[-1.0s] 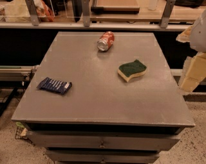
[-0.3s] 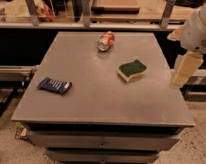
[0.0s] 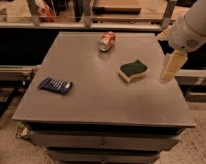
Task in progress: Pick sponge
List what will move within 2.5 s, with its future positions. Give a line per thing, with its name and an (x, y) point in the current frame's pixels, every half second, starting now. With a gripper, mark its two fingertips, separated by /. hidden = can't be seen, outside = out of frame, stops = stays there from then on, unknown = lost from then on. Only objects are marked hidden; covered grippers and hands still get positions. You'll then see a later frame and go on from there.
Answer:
green and yellow sponge: (132, 70) (132, 70) (132, 70) (132, 70) (131, 70) (139, 60)
robot gripper: (157, 38)/(163, 82) (145, 39)/(152, 79) (136, 46)/(145, 80) (131, 55)/(135, 78) (128, 60)/(130, 75) (137, 50)/(138, 66)

